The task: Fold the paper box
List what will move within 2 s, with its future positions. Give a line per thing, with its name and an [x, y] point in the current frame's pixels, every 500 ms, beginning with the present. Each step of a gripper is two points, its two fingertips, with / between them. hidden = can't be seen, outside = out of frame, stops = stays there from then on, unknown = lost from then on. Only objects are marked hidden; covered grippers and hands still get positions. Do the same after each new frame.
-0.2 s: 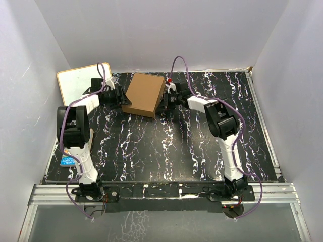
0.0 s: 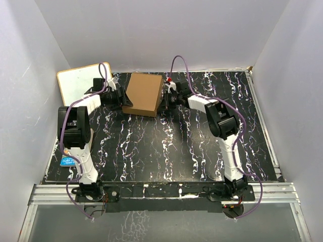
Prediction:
robot's left gripper: [123, 109]/[133, 105] [107, 83]/[120, 78] [108, 71]/[118, 66] [99, 66]/[112, 64] [101, 71]/[114, 69]
robot's right gripper: [157, 110]/[158, 110] [183, 89]/[191, 83] [216, 63]/[233, 53] [222, 58]/[240, 50] [226, 56]/[245, 50]

